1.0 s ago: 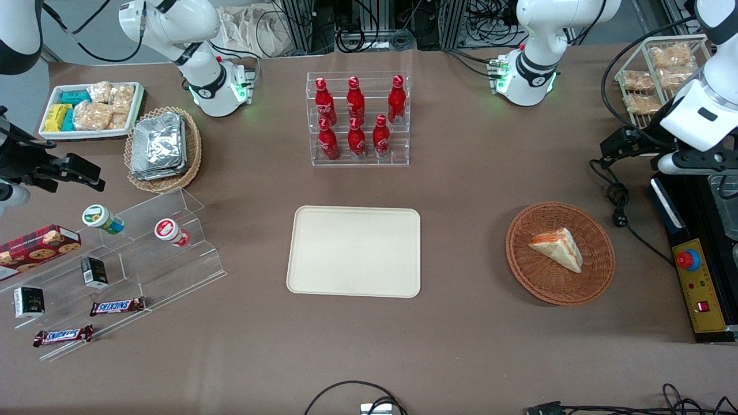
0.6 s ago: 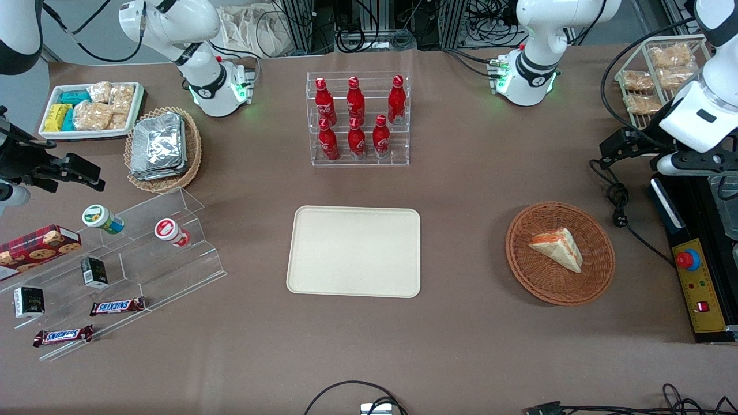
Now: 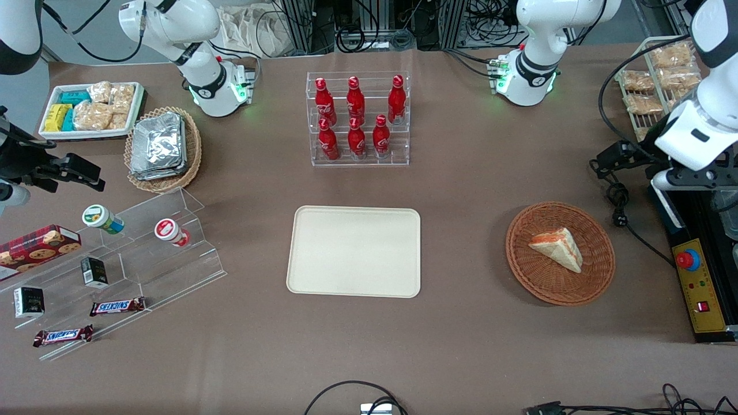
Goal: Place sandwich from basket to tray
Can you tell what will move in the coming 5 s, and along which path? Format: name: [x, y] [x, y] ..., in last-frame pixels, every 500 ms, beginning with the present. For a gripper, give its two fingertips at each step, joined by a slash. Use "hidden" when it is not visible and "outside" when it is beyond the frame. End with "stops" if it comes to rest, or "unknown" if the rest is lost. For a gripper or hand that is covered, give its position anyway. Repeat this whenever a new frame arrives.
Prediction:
triangular sandwich: [558, 248] [558, 248] [558, 248] [558, 248] [558, 249] [559, 253] [559, 253] [557, 243] [533, 231] [501, 228] [436, 239]
gripper: [600, 175]/[644, 174] [593, 211]/[626, 192] [572, 245]/[593, 219] [553, 252]/[570, 227] [548, 259]/[563, 234] [550, 255]/[557, 244] [561, 249]/[566, 243] [559, 236]/[565, 232] [532, 210]/[541, 208] [500, 204]/[508, 203] [431, 212]/[439, 212]

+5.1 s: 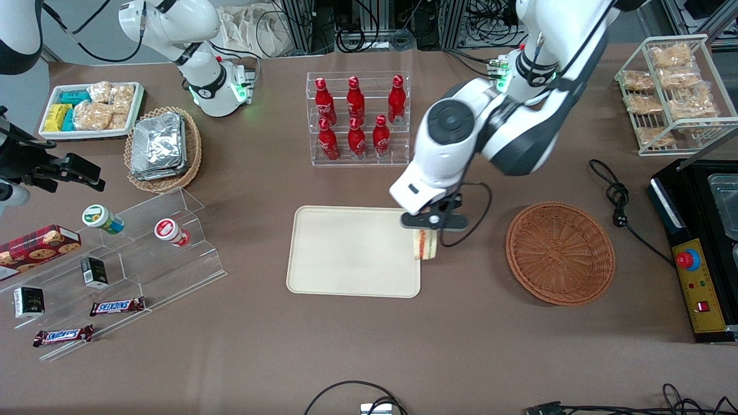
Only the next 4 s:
triangular sandwich: [424, 241] [402, 257] [397, 265] [399, 269] [405, 269] [404, 265] [399, 258] stops
gripper: [422, 214]/[430, 214] [399, 233]/[406, 233] [397, 244]/[403, 244] [397, 248]/[406, 248] [385, 248]/[415, 250] [384, 249]/[415, 251] [396, 254]/[431, 251] [468, 231]/[510, 228] [546, 216]/[591, 216]

